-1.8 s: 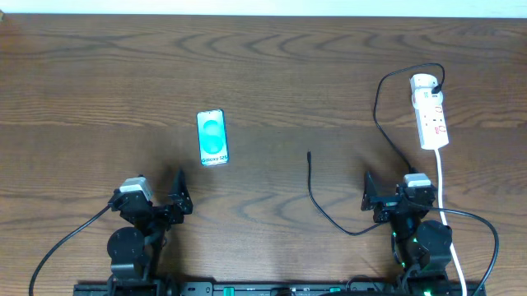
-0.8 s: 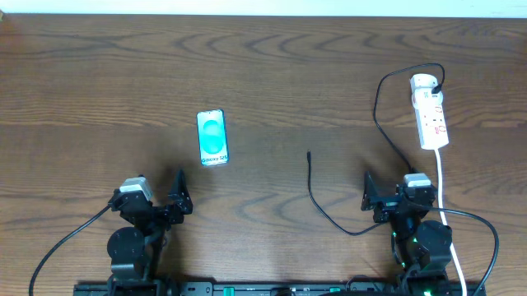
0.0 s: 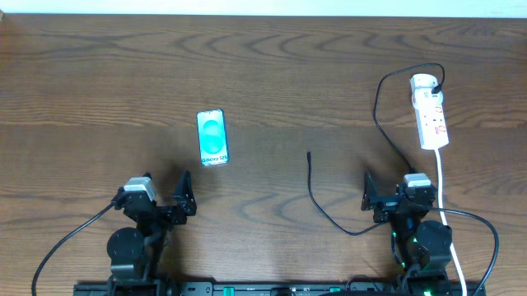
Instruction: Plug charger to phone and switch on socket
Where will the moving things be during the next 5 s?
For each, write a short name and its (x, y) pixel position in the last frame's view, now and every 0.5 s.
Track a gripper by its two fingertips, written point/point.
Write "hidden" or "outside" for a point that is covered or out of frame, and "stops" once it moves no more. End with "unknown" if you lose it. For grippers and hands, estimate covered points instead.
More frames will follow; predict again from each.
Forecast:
robot's left gripper: (151, 174)/(187, 173) (150, 151)/(187, 148) (147, 113)/(189, 108) (147, 124)/(188, 115) (149, 105)/(190, 95) (177, 117)/(216, 115) (182, 122)/(219, 120) (184, 126)/(220, 124) (187, 130)/(222, 126) (187, 135)/(223, 131) (190, 138)/(225, 133)

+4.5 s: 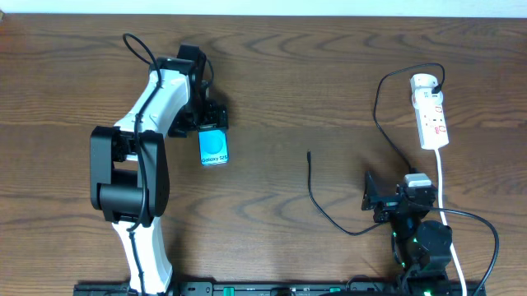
robot's left gripper: (187, 135)/(223, 131) (190, 138)/(225, 133) (194, 137)/(229, 132) (194, 135)/(229, 130) (194, 140)/(229, 135) (194, 138)/(229, 133) (194, 140)/(229, 135) (194, 141)/(229, 135) (195, 140)/(228, 135) (199, 140)/(223, 136) (199, 140)/(223, 136)

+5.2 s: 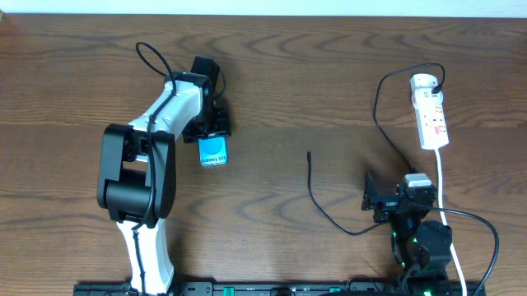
blue Galaxy phone: (212, 138) (212, 138) (214, 127) (217, 117) (218, 104) (216, 92) (216, 90) (211, 92) (192, 126) (184, 133) (183, 135)
robot's left gripper: (199, 140)/(223, 136) (199, 140)/(223, 136) (203, 141)/(226, 136) (197, 118)/(222, 108) (209, 112)/(222, 87) (219, 103)/(217, 70) (221, 100)/(216, 65) (209, 106)/(211, 75) (179, 137)/(193, 112) (172, 143)/(187, 119) (171, 144)/(188, 120)
robot's right gripper: (367, 174)/(409, 170) (367, 174)/(409, 170) (367, 174)/(409, 170) (367, 173)/(409, 170) (367, 173)/(409, 170) (367, 173)/(409, 170) (367, 174)/(409, 170) (367, 173)/(409, 170) (367, 174)/(409, 170) (367, 173)/(410, 170) (366, 159)/(410, 150)

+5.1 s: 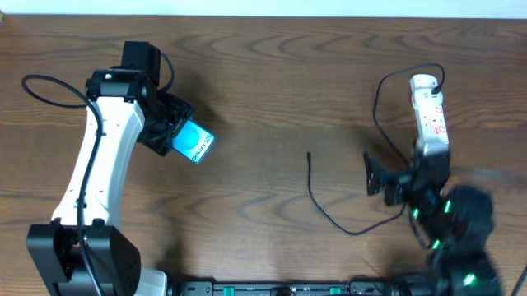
robot's right gripper: (366, 151)/(411, 141) (323, 104)/(353, 98) (293, 138)/(325, 143) (297, 144)/(331, 150) (294, 155)/(327, 160) (286, 159)/(319, 162) (283, 161)/(316, 162) (284, 161)/(316, 161) (284, 161)/(315, 160) (285, 162)/(314, 162) (290, 162)/(309, 162)

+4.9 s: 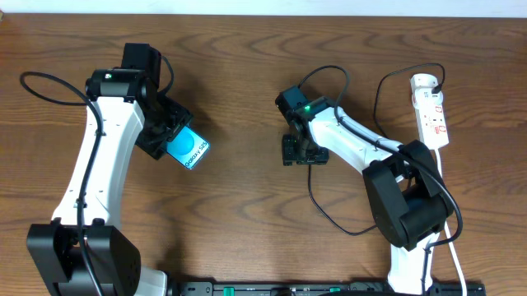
robot's right gripper: (289, 162)/(310, 162) (293, 162)/(307, 162) (297, 162)/(303, 162) (296, 162)/(303, 162) (296, 163)/(305, 163) (296, 164)/(305, 164) (296, 167)/(304, 166) (299, 167)/(302, 167) (300, 167)/(300, 167) (303, 173)/(303, 173) (281, 154)/(281, 154)

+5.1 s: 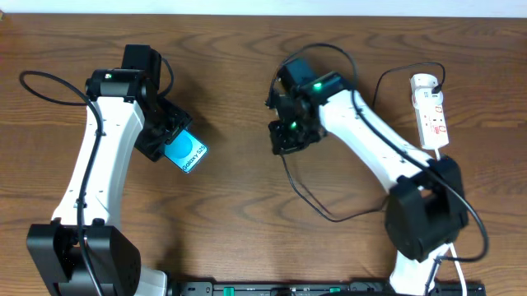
blue Galaxy phone: (177, 143) (188, 133) (196, 125) (194, 128) (192, 131) (194, 128) (198, 124) stops
black charger cable: (385, 147) (376, 144) (368, 141) (365, 143) (361, 144) stops
robot's left gripper: (163, 152)/(182, 130) (158, 151)/(177, 129) (195, 127)/(212, 106) (198, 133)/(216, 113) (182, 137)/(202, 117) (181, 132)/(201, 112) (188, 128)/(206, 108) (191, 125)/(209, 104) stops
robot's right gripper: (274, 151)/(274, 151) (267, 142)/(267, 142) (257, 140)/(257, 140) (247, 159)/(247, 159) (237, 158)/(237, 158) (230, 161)/(230, 161) (230, 158)/(230, 158) (230, 157)/(230, 157) stops

